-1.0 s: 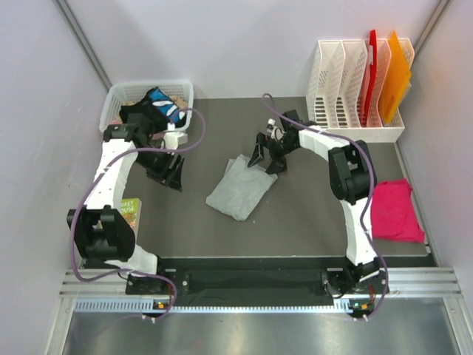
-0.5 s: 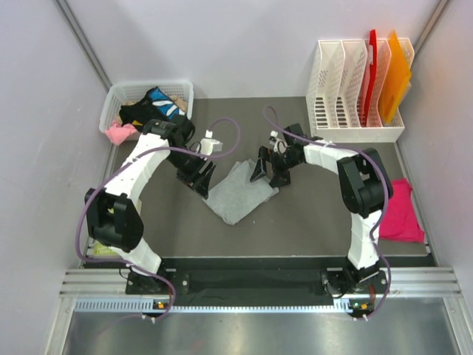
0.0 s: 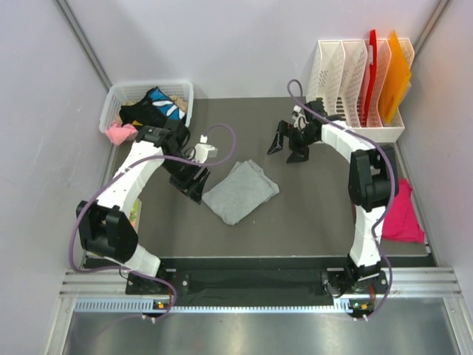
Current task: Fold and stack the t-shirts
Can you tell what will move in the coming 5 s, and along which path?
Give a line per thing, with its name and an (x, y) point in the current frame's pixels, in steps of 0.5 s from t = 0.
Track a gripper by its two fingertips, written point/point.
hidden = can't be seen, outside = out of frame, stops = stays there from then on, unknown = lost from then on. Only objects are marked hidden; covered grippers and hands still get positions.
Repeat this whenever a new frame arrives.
folded gray t-shirt: (241, 192) (237, 195) (226, 202) (219, 204) (220, 200) (242, 187) (309, 171) (339, 180) (365, 166) (374, 177) (377, 194)
robot's left gripper: (191, 195)/(201, 203) (187, 195)/(198, 203) (185, 194)/(196, 202) (176, 198)/(187, 206) (173, 198)/(184, 206) (163, 195)/(174, 204) (160, 191)/(171, 199) (159, 189)/(169, 198) (154, 188)/(164, 197) (149, 188)/(159, 197) (145, 186)/(156, 196)
robot's right gripper: (267, 155)/(285, 163) (259, 173)/(273, 182) (239, 200)/(253, 208) (226, 205)/(243, 212) (236, 208)/(238, 209) (259, 183)/(262, 183) (319, 172)/(322, 174) (348, 183)/(351, 185) (374, 160)/(376, 163) (384, 170)/(387, 172) (383, 203)/(385, 206)

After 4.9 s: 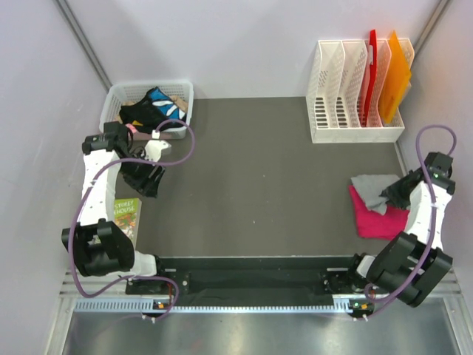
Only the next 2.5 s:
folded gray t-shirt: (377, 192) (378, 201) (380, 206) stops
robot's left gripper: (146, 187)/(157, 196) (143, 186)/(154, 196) (141, 186)/(152, 196) (140, 183)/(151, 192) (138, 184)/(150, 193) (137, 175)/(150, 182)
robot's right gripper: (383, 198)/(385, 200) (377, 209)/(390, 231) (377, 190)/(391, 217) (379, 191)/(390, 217) (382, 204)/(394, 229) (348, 133)/(365, 152)

